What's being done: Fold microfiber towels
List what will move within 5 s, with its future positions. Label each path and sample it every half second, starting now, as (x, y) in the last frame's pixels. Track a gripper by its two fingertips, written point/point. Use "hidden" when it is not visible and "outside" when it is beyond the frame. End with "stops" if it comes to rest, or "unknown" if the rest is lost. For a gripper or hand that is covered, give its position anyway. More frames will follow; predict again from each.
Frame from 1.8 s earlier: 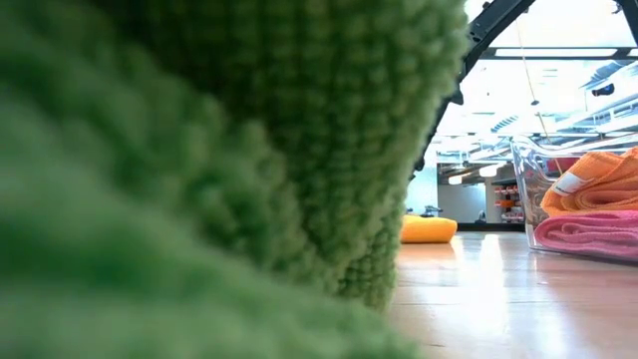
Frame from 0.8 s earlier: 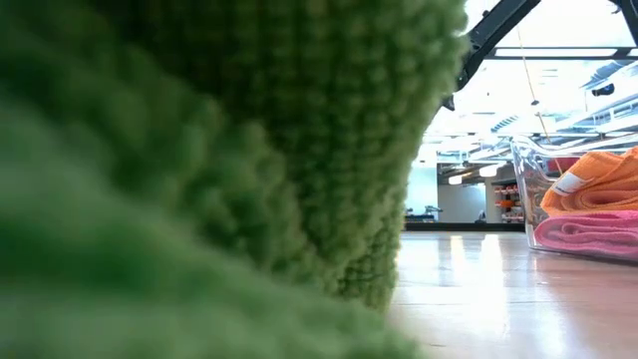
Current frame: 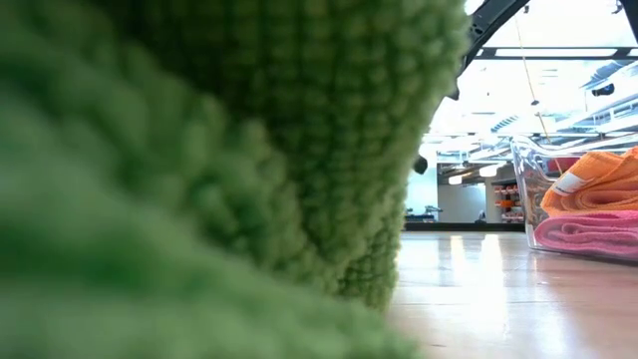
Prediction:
robot's left gripper: (281, 199)/(281, 199) (265, 210)/(265, 210) (251, 210)/(249, 211) (265, 185)/(267, 184) (257, 209)/(259, 213) (253, 214)/(253, 217) (270, 202)/(271, 204) (277, 228)/(281, 233) (256, 225)/(257, 229) (243, 218)/(244, 223) (233, 223)/(236, 227)
robot's right gripper: (364, 196)/(363, 195) (366, 198)/(363, 197) (377, 201)/(370, 200) (373, 202)/(371, 199) (346, 188)/(347, 187) (331, 193)/(334, 195) (339, 242)/(342, 243) (337, 240)/(339, 240) (338, 241)/(340, 242) (338, 241)/(340, 242) (345, 225)/(346, 227)

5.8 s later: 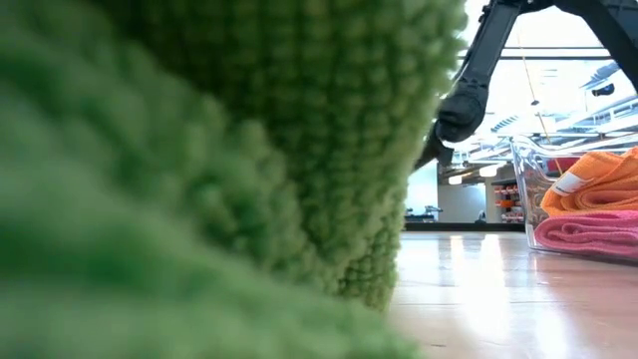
robot's left gripper: (244, 220)/(247, 223) (238, 222)/(240, 226) (234, 224)/(234, 228) (255, 228)/(256, 232) (272, 219)/(275, 225) (260, 218)/(261, 223) (253, 222)/(253, 227) (250, 223)/(250, 228) (294, 195)/(298, 198) (306, 235)/(309, 239) (316, 198)/(317, 199)
robot's right gripper: (306, 213)/(310, 212) (318, 238)/(323, 237) (340, 185)/(347, 182) (371, 228)/(377, 220) (378, 238)/(378, 232) (357, 206)/(350, 196) (336, 237)/(324, 217) (330, 244)/(324, 230) (331, 240)/(331, 240) (337, 225)/(336, 225) (360, 187)/(359, 187)

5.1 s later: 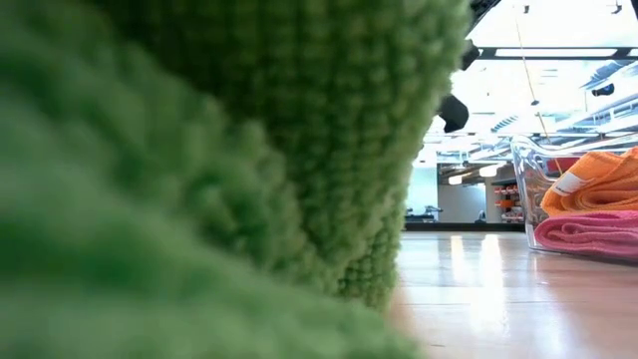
robot's left gripper: (314, 199)/(316, 200) (307, 201)/(307, 201) (305, 216)/(306, 216) (304, 235)/(305, 236) (306, 238)/(306, 239) (306, 238)/(307, 238) (306, 238)/(306, 239) (305, 239)/(306, 241) stops
robot's right gripper: (364, 187)/(363, 187) (362, 165)/(361, 166) (359, 187)/(358, 188) (360, 180)/(359, 181) (346, 187)/(346, 188) (337, 200)/(336, 200) (330, 210)/(330, 211) (328, 210)/(325, 215) (319, 196)/(319, 199) (335, 169)/(326, 179) (354, 149)/(342, 162)

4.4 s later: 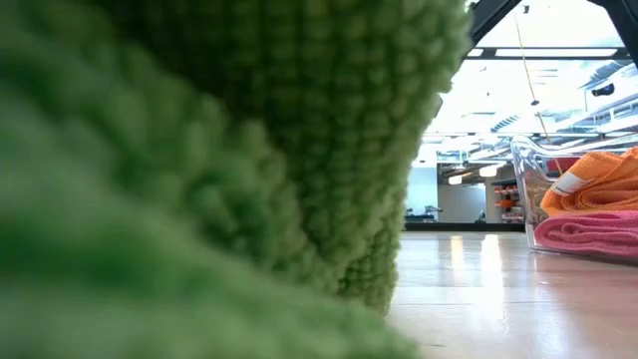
robot's left gripper: (304, 242)/(304, 243) (303, 243)/(304, 243) (303, 242)/(304, 243) (303, 243)/(303, 244) (298, 236)/(298, 237) (314, 196)/(316, 196) (308, 227)/(317, 230) (305, 230)/(315, 233) (304, 232)/(314, 236) stops
robot's right gripper: (333, 167)/(325, 177) (342, 145)/(333, 157) (341, 180)/(336, 185) (317, 212)/(317, 213) (322, 232)/(322, 232) (321, 232)/(321, 233) (321, 229)/(322, 230) (319, 168)/(318, 172) (344, 230)/(342, 233) (333, 197)/(333, 199) (347, 216)/(351, 223)

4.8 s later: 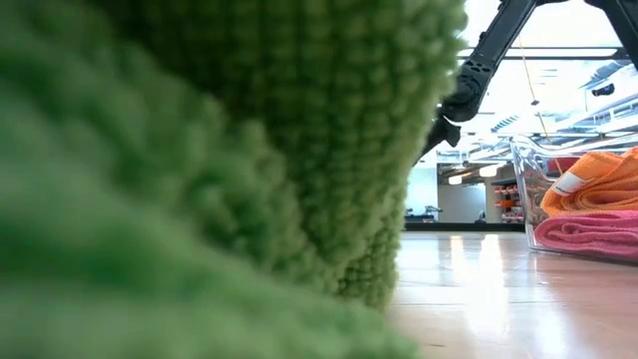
yellow-orange microfiber towel: hidden hidden hidden hidden (384, 194) (400, 159) (462, 87) (538, 34) (618, 37) hidden hidden
robot's left gripper: (305, 235)/(313, 238) (305, 236)/(312, 239) (304, 237)/(312, 239) (299, 221)/(305, 224) stops
robot's right gripper: (332, 199)/(336, 204) (349, 229)/(353, 237) (348, 237)/(348, 240) (356, 214)/(356, 215) (378, 170)/(378, 173) (386, 144)/(386, 148) (445, 70)/(443, 76) (510, 8)/(507, 17) outside outside outside

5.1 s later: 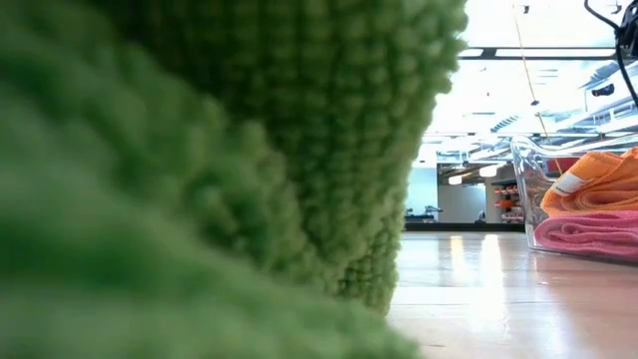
robot's left gripper: (296, 219)/(300, 222) (296, 219)/(300, 223) (295, 221)/(299, 224) (299, 212)/(302, 215) (295, 208)/(297, 209) (283, 196)/(283, 198) (246, 185)/(243, 187) (251, 183)/(233, 192) (225, 191)/(213, 191) (96, 225)/(80, 230) (50, 229)/(27, 239)
robot's right gripper: outside outside outside outside (552, 20)/(542, 42) (488, 20)/(476, 42) (428, 82)/(421, 96) (376, 116)/(372, 123) (373, 120)/(366, 125) (367, 115)/(358, 123) (365, 110)/(356, 117)

